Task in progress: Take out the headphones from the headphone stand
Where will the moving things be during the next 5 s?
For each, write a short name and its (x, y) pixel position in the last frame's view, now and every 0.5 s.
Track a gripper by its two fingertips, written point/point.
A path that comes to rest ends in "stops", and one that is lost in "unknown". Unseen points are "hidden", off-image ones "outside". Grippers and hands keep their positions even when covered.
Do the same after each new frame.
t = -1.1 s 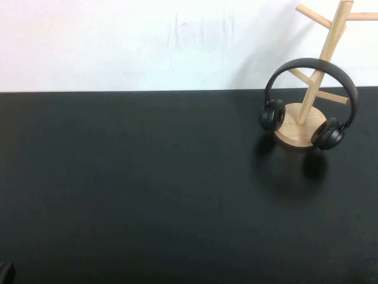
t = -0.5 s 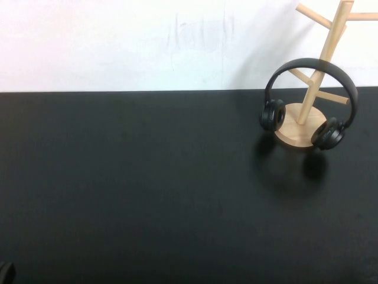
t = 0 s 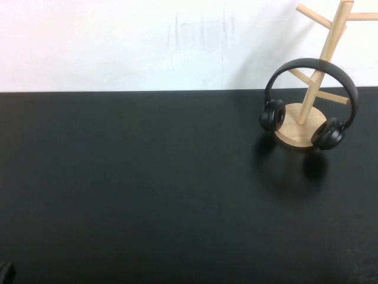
black headphones: (309, 104) (309, 104) (309, 104) (309, 104) (309, 104) (309, 103) (309, 102) (308, 101) (267, 135) (227, 169) (202, 191)
right gripper: outside outside outside outside (317, 76)/(334, 58) (322, 69)/(336, 55) (330, 62)/(339, 52) (337, 54)/(341, 49) (298, 91)/(302, 87) (258, 129)/(262, 125) (241, 148)/(250, 139)

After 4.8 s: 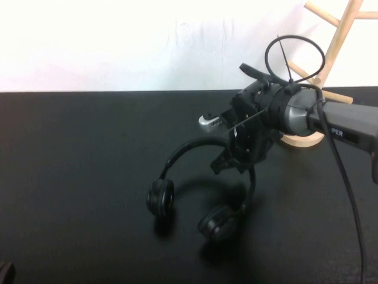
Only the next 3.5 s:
right gripper: (234, 151)/(238, 147) (251, 142)/(268, 127) (269, 133)/(299, 106) (309, 123)/(339, 96) (334, 117)/(363, 89) outside outside outside

